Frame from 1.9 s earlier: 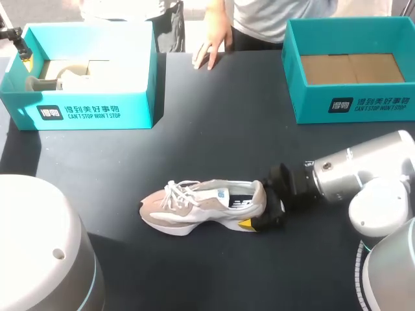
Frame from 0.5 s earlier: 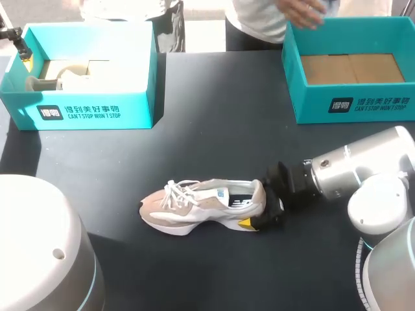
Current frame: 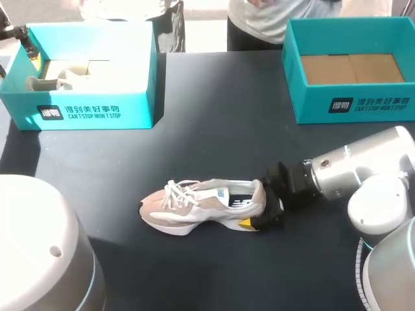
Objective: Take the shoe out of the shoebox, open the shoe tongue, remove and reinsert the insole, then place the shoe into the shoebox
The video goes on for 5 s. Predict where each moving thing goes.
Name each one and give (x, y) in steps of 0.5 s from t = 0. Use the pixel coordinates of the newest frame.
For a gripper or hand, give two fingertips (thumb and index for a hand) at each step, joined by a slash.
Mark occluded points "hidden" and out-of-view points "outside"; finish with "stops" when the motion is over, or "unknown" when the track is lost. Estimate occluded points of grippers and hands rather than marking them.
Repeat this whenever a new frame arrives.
hand on the left: outside outside outside (237, 28)/(224, 49) (243, 31)/(227, 51) (250, 35)/(230, 54) (255, 38)/(232, 56) (255, 41)/(233, 57) (250, 53)/(235, 66) (251, 63)/(236, 77) (251, 56)/(234, 72)
robot's left gripper: (37, 71)/(6, 78) (88, 90)/(55, 102) (91, 92)/(58, 105) (102, 89)/(75, 112) (101, 88)/(86, 115) (101, 88)/(104, 115) (91, 90)/(111, 112) (90, 102)/(123, 116) (104, 123)/(143, 127) (109, 123)/(148, 128) (125, 134)/(162, 139)

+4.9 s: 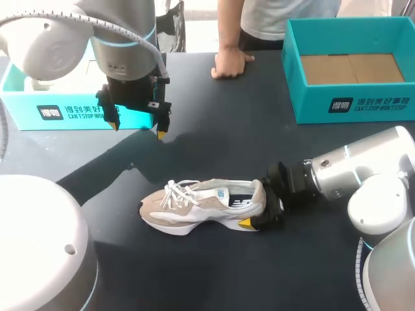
hand on the left: (254, 59)/(235, 76) (243, 44)/(231, 54) (244, 36)/(230, 60) outside (248, 34)/(228, 48) (248, 34)/(232, 52) (249, 33)/(233, 56) (252, 32)/(235, 53) (254, 32)/(236, 50) outside outside
robot's left gripper: (119, 129)/(157, 135) (141, 143)/(178, 146) (175, 171)/(213, 176) (189, 183)/(224, 190) (196, 187)/(231, 195) (197, 190)/(230, 198) (190, 194)/(223, 204) (181, 193)/(213, 199) (197, 192)/(204, 193) (188, 188)/(190, 188) (152, 189)/(154, 189)

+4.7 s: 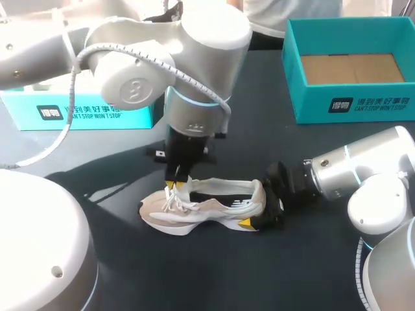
hand on the left: outside outside (255, 34)/(235, 56) (255, 34)/(235, 56) (257, 36)/(235, 57) (255, 36)/(235, 57) outside (245, 26)/(233, 38) (270, 22)/(252, 53) (247, 40)/(226, 58) (250, 37)/(226, 59)
robot's left gripper: (174, 188)/(175, 188) (147, 193)/(149, 193) (141, 207)/(147, 206) (124, 193)/(158, 193) (131, 160)/(167, 172) (175, 137)/(201, 159) (214, 155)/(217, 162) (214, 160)/(214, 160) (219, 178)/(219, 179) (223, 189)/(223, 189) (225, 198)/(225, 199)

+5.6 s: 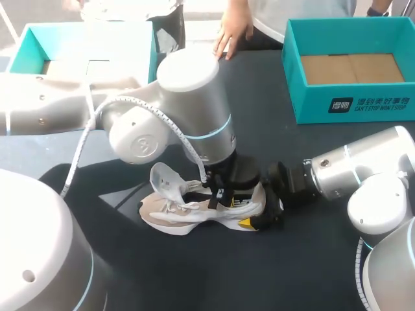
blue and black insole: (205, 207) (205, 207) (205, 207) (205, 207) (205, 207) (205, 207) (205, 207) (204, 202) (200, 196) (201, 189) (216, 186)
hand on the left: (248, 39)/(228, 59) (248, 40)/(228, 59) (248, 41)/(228, 59) (248, 43)/(229, 59) (248, 41)/(230, 59) (270, 36)/(248, 56) (270, 39)/(247, 56) (270, 36)/(248, 56) (250, 50)/(231, 60) stops
hand on the right: outside outside outside (325, 16)/(333, 18) (356, 16)/(364, 18) outside outside outside outside outside outside
robot's left gripper: (229, 209)/(229, 210) (224, 212)/(224, 212) (227, 211)/(223, 220) (227, 210)/(224, 221) (225, 208)/(223, 221) (223, 210)/(222, 212) (219, 210)/(218, 211) (213, 203)/(213, 204) (205, 196)/(205, 198) (207, 184)/(207, 185) (229, 184)/(229, 185)

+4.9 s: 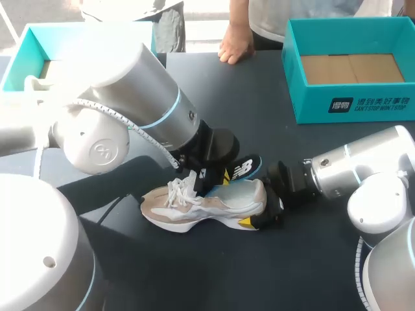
blue and black insole: (213, 186) (230, 186) (231, 189) (231, 189) (232, 189) (233, 187) (240, 180) (245, 175) (242, 178) (245, 154) (246, 114)
robot's left gripper: (224, 185)/(224, 186) (246, 188)/(245, 189) (242, 188)/(240, 200) (241, 184)/(242, 198) (240, 185)/(243, 199) (245, 185)/(248, 195) (255, 175)/(255, 177) (259, 165)/(259, 167) (254, 174)/(254, 176) (259, 152)/(259, 154) (260, 108)/(260, 109)

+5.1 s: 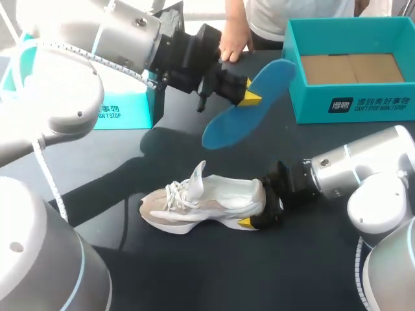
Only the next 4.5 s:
blue and black insole: (246, 106) (244, 104) (244, 88) (244, 83) (250, 85) (257, 87) (259, 95) (259, 108) stops
hand on the left: (251, 51)/(233, 62) (250, 50)/(233, 60) (247, 45)/(233, 57) (244, 44)/(231, 55) (245, 45)/(231, 56) (246, 45)/(232, 57) (246, 47)/(232, 59) (247, 50)/(233, 61) stops
robot's left gripper: (259, 101)/(259, 103) (257, 98)/(256, 100) (256, 76)/(256, 77) (251, 63)/(251, 64) (255, 58)/(255, 57) (263, 50)/(263, 49) (266, 65)/(266, 65) (264, 79)/(264, 78) stops

